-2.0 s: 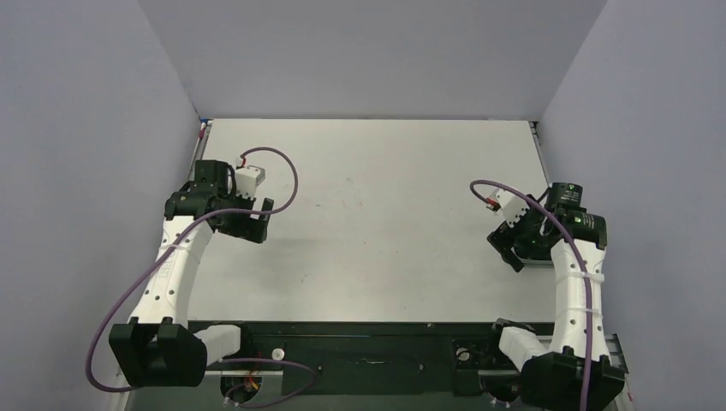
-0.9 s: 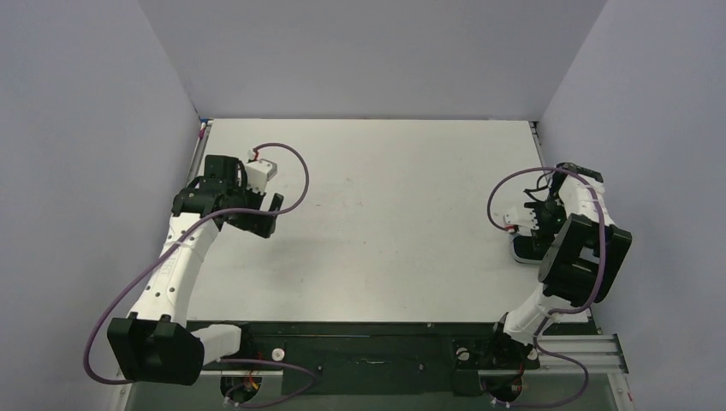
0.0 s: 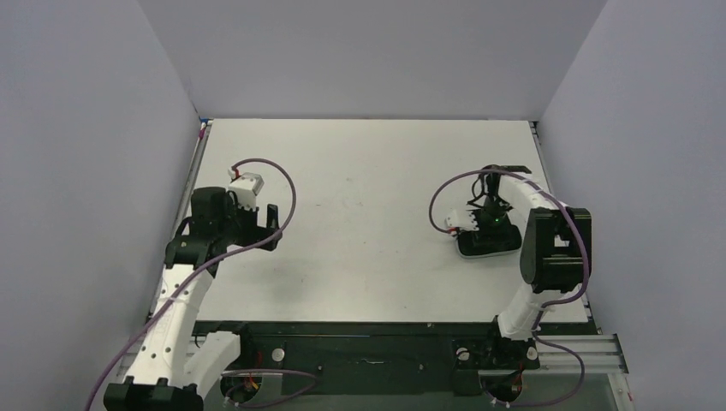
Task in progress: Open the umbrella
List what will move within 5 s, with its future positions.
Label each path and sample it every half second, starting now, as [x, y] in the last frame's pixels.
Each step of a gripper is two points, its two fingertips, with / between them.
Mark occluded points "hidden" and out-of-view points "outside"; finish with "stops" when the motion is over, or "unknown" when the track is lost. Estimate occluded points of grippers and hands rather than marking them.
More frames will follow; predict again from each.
black zip case with grey lining: [490, 242] [419, 260] [413, 260] [407, 260] stops
robot's left gripper: [249, 225]/[282, 233] [273, 240]/[300, 242] [304, 247]/[325, 253] [355, 281]/[360, 295] [366, 293]/[370, 304] [382, 280]/[385, 290] [379, 275]/[382, 285] [376, 265]/[380, 276] [380, 271]/[381, 272] [379, 269]/[379, 271] [374, 265]/[375, 267]
robot's right gripper: [500, 248]/[493, 232] [433, 263]/[416, 243] [419, 230]/[422, 196] [423, 250]/[439, 229] [401, 253]/[412, 242] [407, 258]/[414, 249] [410, 259]/[416, 249] [412, 259]/[417, 250] [414, 259]/[418, 251] [412, 263]/[421, 245] [434, 263]/[426, 233]

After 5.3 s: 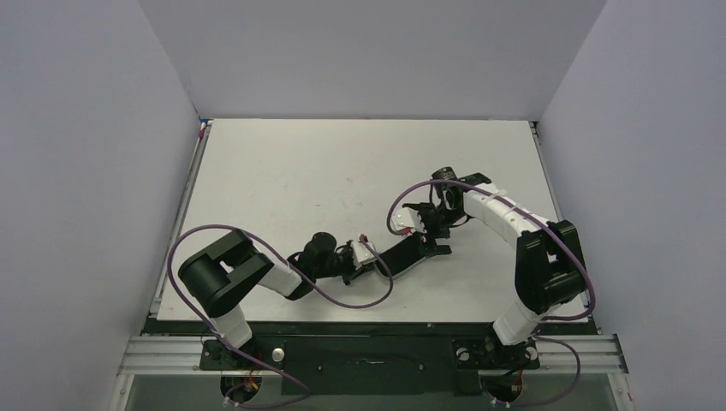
black zip case with grey lining: [403, 257] [404, 257] [405, 258] [404, 260] [400, 252] [393, 246] [391, 242] [401, 249] [405, 259] stops
robot's left gripper: [374, 265]/[375, 267] [374, 264]/[375, 265] [371, 265]/[372, 267] [374, 275]/[375, 277] [373, 264]/[374, 265] [380, 259]/[381, 260] [392, 274]/[393, 275] [385, 285]/[385, 286] [371, 266]/[372, 267] [371, 267]/[371, 269] [371, 272]/[371, 273]
robot's right gripper: [426, 257]/[414, 228] [421, 257]/[409, 234] [419, 258]/[413, 245] [417, 262]/[415, 249] [410, 261]/[415, 250] [396, 255]/[406, 248] [387, 249]/[400, 247] [406, 227]/[427, 223] [418, 252]/[415, 223] [413, 262]/[405, 240] [414, 251]/[413, 245]

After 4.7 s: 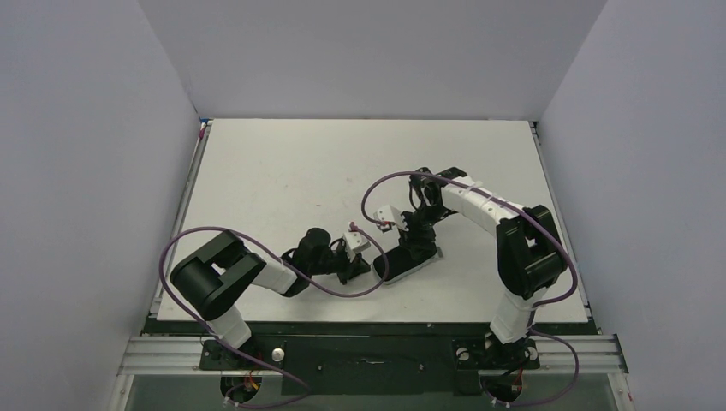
black zip case with grey lining: [406, 261] [407, 258] [406, 255] [402, 251] [399, 246] [395, 247] [390, 252] stops
robot's left gripper: [371, 267]/[371, 269] [373, 277]/[374, 279] [376, 274]/[376, 276] [393, 274]/[394, 275] [384, 258]/[392, 276] [347, 228]/[365, 249] [331, 223]/[351, 232] [349, 229]/[367, 237] [348, 245]/[361, 251] [340, 232]/[354, 239] [322, 227]/[338, 232]
robot's right gripper: [413, 257]/[408, 242] [414, 248]/[414, 246] [412, 249]/[413, 246] [400, 246]/[403, 244] [402, 243]/[405, 241] [403, 241]/[407, 235] [392, 264]/[393, 259] [388, 282]/[389, 274] [412, 227]/[416, 223] [394, 250]/[403, 239] [392, 259]/[403, 240]

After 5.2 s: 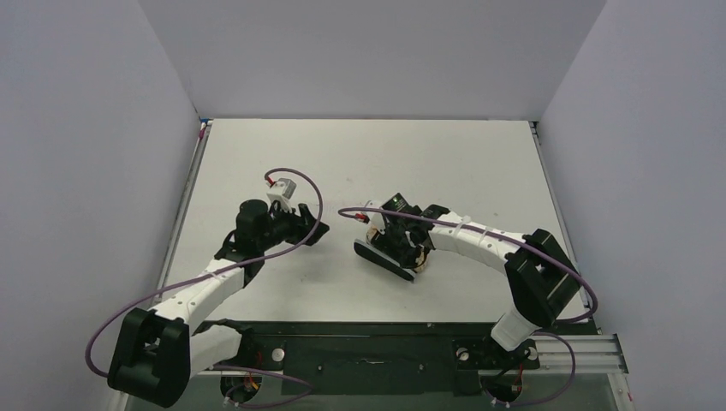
black zip case with grey lining: [390, 254] [392, 253] [392, 250] [393, 246] [395, 247] [353, 230] [257, 224] [240, 226] stops
beige folding umbrella: [398, 250] [399, 236] [411, 215] [447, 190] [483, 217] [482, 221] [477, 219] [446, 210] [427, 182] [435, 158] [460, 152]
robot's left gripper: [313, 223]/[329, 227] [294, 223]/[311, 228] [290, 228]/[312, 236] [337, 215]/[354, 241] [381, 238]/[388, 265] [328, 224]/[333, 242] [243, 236]/[250, 249] [234, 217]/[253, 241] [294, 162]/[319, 183] [365, 196]/[377, 206] [401, 193]/[414, 199]
robot's right gripper: [396, 256]/[405, 241] [407, 239]/[408, 237] [406, 217]/[408, 215] [461, 187]/[464, 185] [492, 220]/[495, 219] [489, 223]/[492, 222] [484, 220]/[486, 219] [453, 212]/[456, 211] [427, 185]/[429, 184] [445, 161]/[447, 162] [465, 161]/[468, 162]

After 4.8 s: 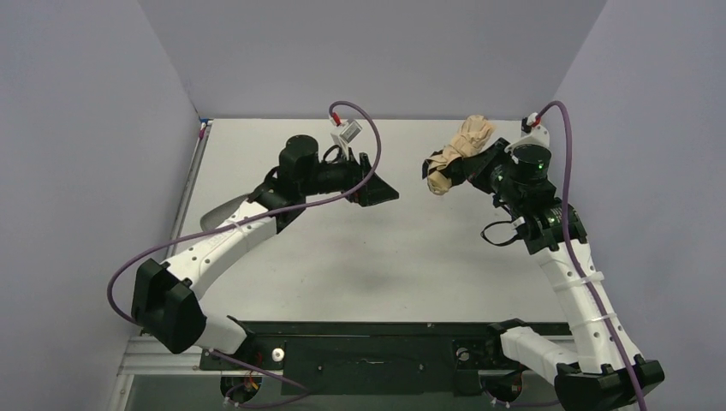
beige folding umbrella: [458, 153] [462, 150] [452, 145] [449, 146] [447, 146] [450, 142] [454, 136] [457, 130] [461, 132] [452, 141] [453, 140]
robot's left gripper: [385, 187]/[399, 194] [407, 192]/[417, 196] [415, 180]/[425, 182] [419, 175]/[429, 178] [422, 180]/[429, 182] [424, 184]/[425, 184] [416, 194]/[417, 195] [399, 204]/[405, 212] [401, 156]/[422, 181] [417, 172]/[434, 192] [415, 179]/[426, 191]
robot's right gripper: [462, 161]/[465, 162] [465, 157]/[468, 158] [456, 152]/[458, 153] [450, 153]/[453, 154] [450, 152]/[453, 153] [451, 151]/[454, 152] [465, 136]/[468, 137] [468, 127]/[471, 127] [468, 134]/[471, 135] stops

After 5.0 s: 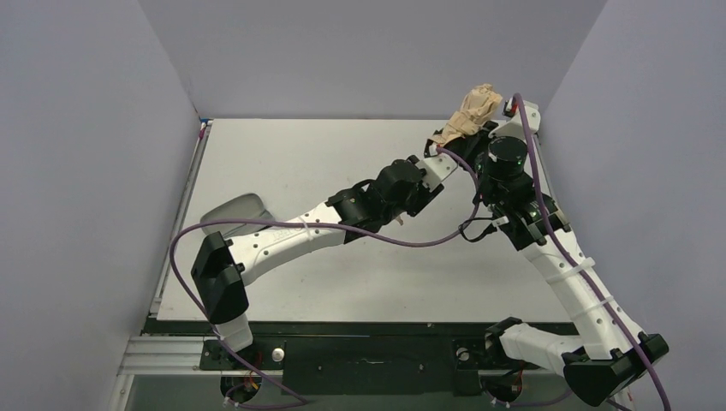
beige folding umbrella: [453, 140] [463, 136] [461, 138] [455, 139] [444, 149] [414, 187] [401, 197] [394, 198] [388, 199] stops
robot's left gripper: [415, 181]/[426, 193] [402, 206]/[412, 218] [390, 218]/[400, 230] [389, 222]/[399, 234] [374, 190]/[397, 215] [365, 129]/[383, 149] [394, 152]/[408, 166] [405, 161]/[407, 163] [382, 162]/[389, 163] [391, 169]/[399, 172] [391, 169]/[399, 172]
robot's right gripper: [468, 137]/[471, 138] [488, 121]/[491, 123] [494, 112]/[497, 114] [488, 111]/[492, 112] [470, 116]/[473, 117] [433, 143]/[436, 142] [414, 151]/[416, 150] [409, 147]/[411, 147] [427, 139]/[440, 136] [401, 146]/[416, 145] [395, 153]/[410, 153]

